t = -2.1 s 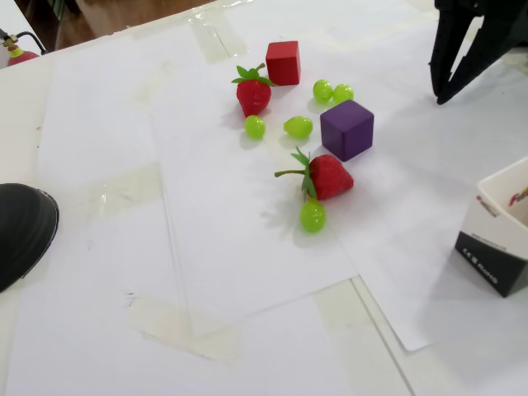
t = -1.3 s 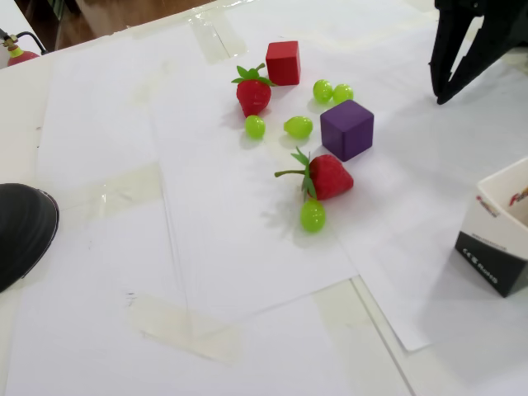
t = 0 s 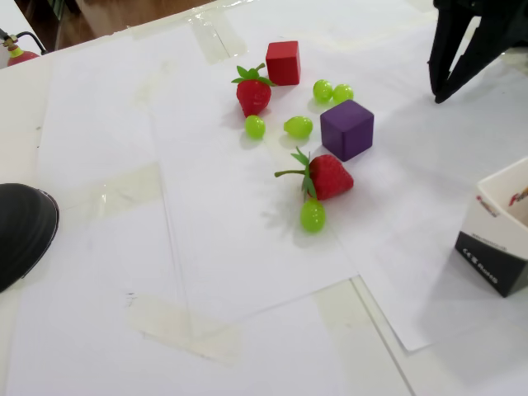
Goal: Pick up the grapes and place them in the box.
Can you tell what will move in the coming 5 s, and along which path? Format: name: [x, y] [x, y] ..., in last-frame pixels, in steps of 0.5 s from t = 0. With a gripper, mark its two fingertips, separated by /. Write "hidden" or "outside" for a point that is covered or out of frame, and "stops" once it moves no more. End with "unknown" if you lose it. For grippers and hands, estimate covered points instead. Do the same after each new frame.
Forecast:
green grape: [313, 215] [313, 215] [313, 215] [313, 215] [313, 215] [315, 216] [324, 216] [372, 179] [435, 127] hidden hidden
black gripper: [435, 96]/[438, 102] [418, 32]/[422, 40] [376, 43]/[381, 52] [314, 123]/[340, 132] [277, 188]/[333, 200] [286, 212]/[338, 228] [305, 215]/[342, 230] [356, 184]/[386, 198] [429, 142]/[470, 157] [466, 156]/[518, 174] [399, 45]/[483, 60]

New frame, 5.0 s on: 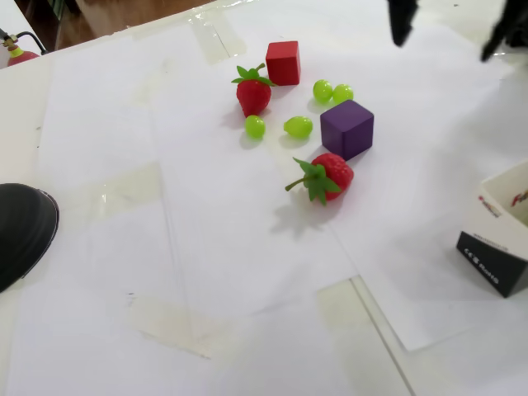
green grape: [343, 95] [343, 95] [343, 95] [343, 95] [343, 95] [342, 95] [336, 94] [336, 83] stops
green grape: [323, 91] [323, 91] [323, 91] [323, 91] [323, 91] [321, 91] [315, 98] [309, 113] stops
black gripper: [399, 45]/[483, 60] [367, 53]/[424, 46] [349, 76]/[395, 68] [343, 71]/[381, 67] [356, 56]/[391, 52] [374, 55]/[406, 49] [354, 95]/[387, 92] [328, 82]/[364, 81] [308, 83]/[345, 85] [314, 85]/[349, 89] [321, 86]/[348, 90]

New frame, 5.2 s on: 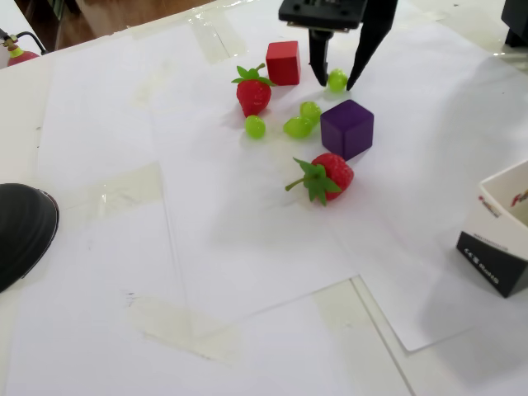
green grape: [337, 80] [341, 82] [428, 18] hidden hidden hidden hidden hidden hidden hidden hidden
green grape: [309, 113] [309, 113] [309, 113] [309, 113] [309, 113] [309, 113] [309, 113] [309, 113] [309, 113] [319, 114] [332, 106]
black gripper: [323, 86]/[347, 90] [329, 87]/[349, 92] [410, 30]/[444, 30] outside [509, 165]/[526, 169] [345, 56]/[417, 47] [285, 94]/[338, 87] [288, 104]/[337, 100] [294, 112]/[335, 107] [305, 115]/[336, 110] [319, 108]/[344, 103]

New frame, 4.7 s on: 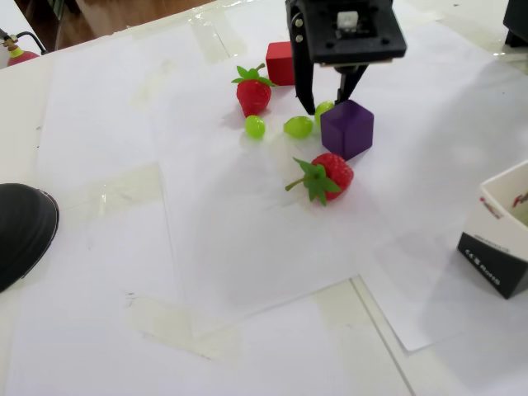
green grape: [326, 114] [337, 101] [424, 47] hidden hidden hidden hidden hidden hidden hidden hidden
black gripper: [311, 115]/[337, 110] [324, 103]/[348, 98] [407, 49]/[441, 52] outside outside [353, 65]/[414, 80] [309, 75]/[353, 95] [263, 93]/[288, 117] [275, 113]/[297, 135] [289, 123]/[307, 144] [294, 125]/[305, 144]

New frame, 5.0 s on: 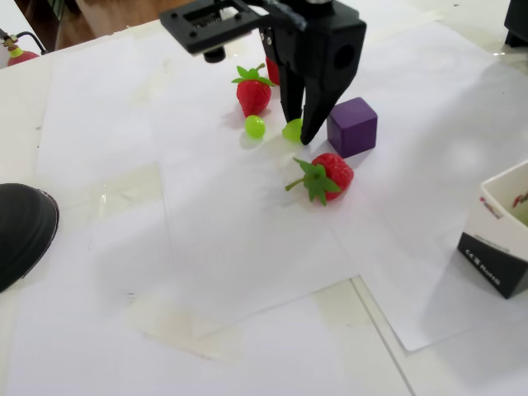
green grape: [297, 130] [325, 43] hidden hidden hidden hidden hidden hidden hidden hidden hidden
black gripper: [294, 125]/[305, 144] [312, 40]/[342, 62] [371, 83]/[404, 109] [430, 127]/[466, 155] [488, 171]/[526, 202] [335, 79]/[414, 97] [261, 101]/[309, 122] [234, 114]/[266, 134] [239, 120]/[265, 138] [246, 125]/[265, 139] [251, 125]/[267, 136]

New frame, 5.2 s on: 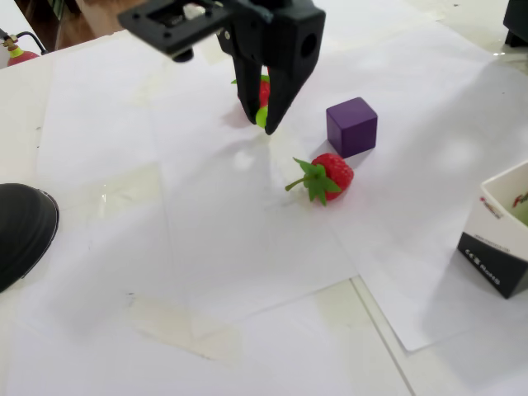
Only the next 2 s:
green grape: [265, 117] hidden hidden [524, 206] [524, 206]
black gripper: [253, 123]/[269, 134] [378, 142]/[387, 157] [503, 161]/[504, 181] [525, 153]/[526, 172] [480, 74]/[501, 85]

